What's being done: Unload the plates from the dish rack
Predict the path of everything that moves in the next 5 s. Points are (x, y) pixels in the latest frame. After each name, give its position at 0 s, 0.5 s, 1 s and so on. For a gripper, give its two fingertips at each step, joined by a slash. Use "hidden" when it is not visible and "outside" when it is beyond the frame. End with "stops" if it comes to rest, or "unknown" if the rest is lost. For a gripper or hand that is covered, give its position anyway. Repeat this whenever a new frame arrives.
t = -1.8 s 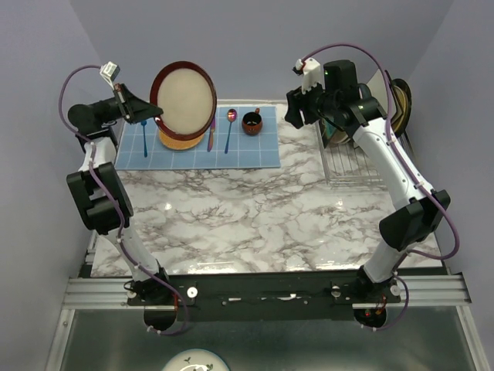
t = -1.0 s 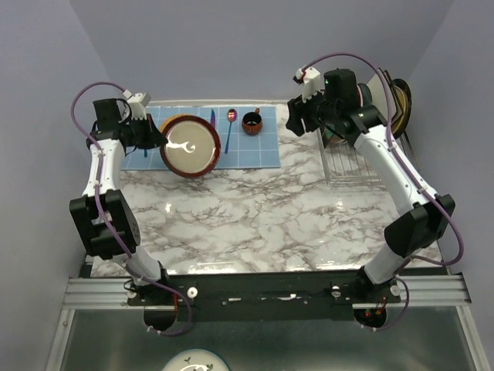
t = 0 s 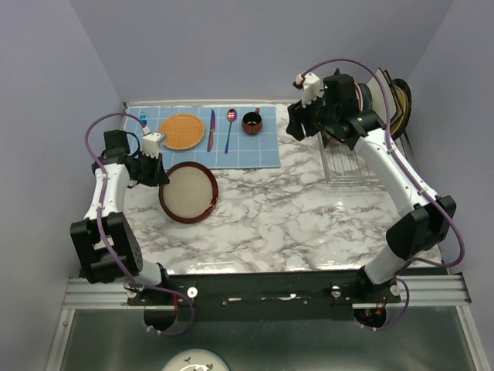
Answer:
round cream plate with dark red rim: (188, 192) (191, 193) (187, 195) (177, 202) (167, 204) (160, 204) (154, 203) stops
robot's left gripper: (169, 180)/(169, 180) (170, 182)/(170, 182) (164, 187)/(164, 187) (152, 198)/(152, 198) (141, 198)/(141, 198) (135, 196)/(135, 196) (127, 193)/(130, 194) (117, 190)/(130, 194) (118, 189)/(135, 194) (143, 162)/(160, 172) (173, 148)/(191, 157)
robot's right gripper: (287, 131)/(300, 121) (287, 134)/(299, 125) (287, 137)/(299, 128) (287, 140)/(299, 131) (287, 141)/(299, 131) (287, 141)/(299, 132) (287, 142)/(299, 132) (287, 143)/(299, 133) (287, 143)/(299, 133) (295, 136)/(308, 128) (323, 107)/(339, 101)

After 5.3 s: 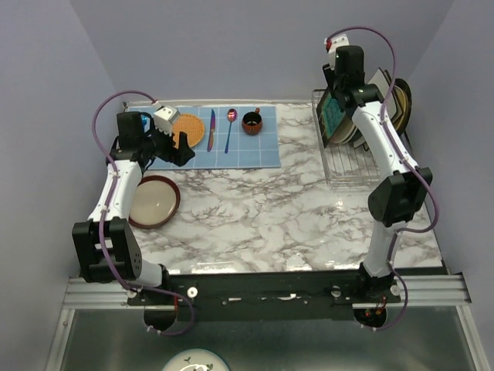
square green plate with dark rim: (333, 111) (333, 111) (333, 111) (333, 110) (333, 109) (336, 108) (340, 102) (333, 86) (293, 143) (284, 163) (274, 184)
robot's left gripper: (176, 143)/(194, 153) (175, 142)/(193, 152) (174, 142)/(193, 151) (174, 144)/(193, 154) (174, 145)/(193, 155) (175, 148)/(193, 157) (176, 151)/(195, 160) (176, 150)/(195, 159) (170, 148)/(190, 157) (162, 135)/(184, 143) (157, 130)/(180, 139)
robot's right gripper: (340, 87)/(355, 81) (344, 97)/(357, 92) (338, 102)/(350, 98) (341, 103)/(348, 101) (344, 100)/(344, 100) (347, 98)/(347, 98) (355, 90)/(355, 90) (354, 78)/(354, 78) (315, 129)/(315, 129) (299, 158)/(299, 158) (286, 165)/(286, 165)

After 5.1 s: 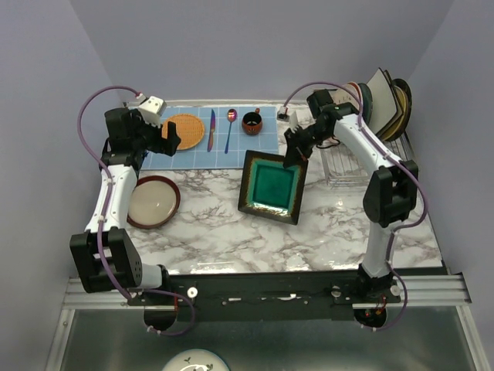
square green plate with dark rim: (272, 187) (262, 191) (254, 194) (241, 200) (230, 200) (221, 200) stops
robot's left gripper: (157, 131)/(179, 139) (154, 129)/(176, 137) (154, 129)/(176, 138) (154, 130)/(176, 139) (154, 131)/(176, 140) (155, 135)/(177, 145) (160, 145)/(179, 155) (163, 153)/(182, 164) (163, 152)/(181, 163) (175, 164)/(192, 177) (177, 169)/(193, 183)
robot's right gripper: (284, 165)/(284, 165) (272, 170)/(272, 170) (263, 173)/(263, 173) (252, 178)/(252, 178) (240, 178)/(240, 178) (232, 180)/(232, 180) (232, 181)/(232, 181) (233, 181)/(233, 181) (233, 182)/(235, 180) (235, 182)/(237, 180) (239, 186)/(244, 183)

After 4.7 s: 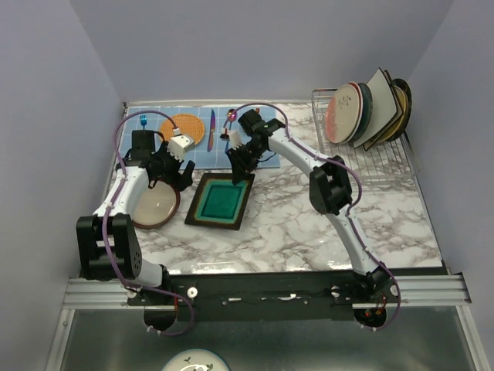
square green plate with dark rim: (220, 201) (225, 203) (226, 201) (227, 198) (231, 194) (232, 193) (232, 193) (232, 193) (232, 193) (233, 196) (230, 198)
robot's left gripper: (176, 169)/(192, 182) (176, 168)/(192, 182) (177, 170)/(193, 184) (176, 168)/(192, 182) (182, 172)/(196, 186) (190, 173)/(201, 183) (193, 182)/(203, 188) (200, 186)/(209, 191) (202, 192)/(208, 195) (205, 200)/(208, 200) (200, 206)/(204, 206)
robot's right gripper: (236, 183)/(239, 180) (243, 188)/(247, 184) (245, 184)/(249, 180) (246, 183)/(249, 177) (250, 179)/(254, 172) (251, 178)/(255, 170) (251, 177)/(255, 170) (250, 171)/(254, 164) (251, 168)/(255, 161) (256, 174)/(260, 167) (258, 177)/(261, 171)

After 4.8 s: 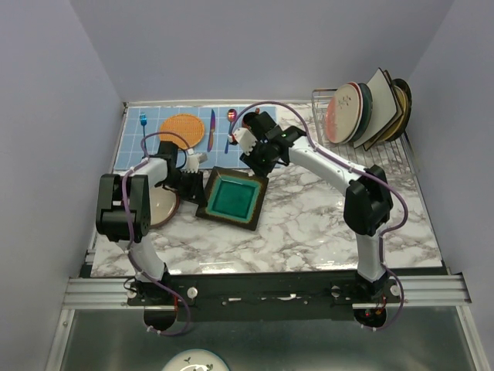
square green plate with dark rim: (232, 198) (228, 198) (223, 198) (226, 196) (225, 196) (220, 199) (220, 205) stops
robot's left gripper: (204, 204)/(207, 204) (196, 205)/(200, 205) (193, 204)/(196, 203) (197, 204)/(200, 203) (201, 207)/(204, 206) (193, 208)/(195, 207) (191, 215)/(193, 215) stops

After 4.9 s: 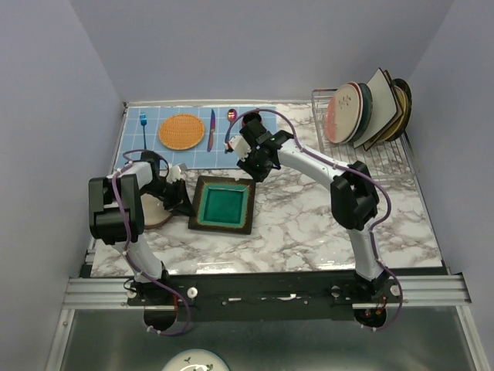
robot's left gripper: (194, 214)/(195, 214) (187, 214)/(194, 212) (183, 207)/(192, 206) (181, 167)/(192, 169) (189, 156)/(204, 161) (188, 154)/(205, 159) stops
robot's right gripper: (256, 181)/(259, 176) (256, 182)/(259, 177) (256, 182)/(259, 177) (267, 156)/(278, 144) (328, 106)/(343, 100) (337, 102)/(350, 98) (345, 104)/(359, 99) (345, 108)/(358, 103) (346, 106)/(359, 102) (347, 106)/(360, 102) (350, 107)/(363, 103)

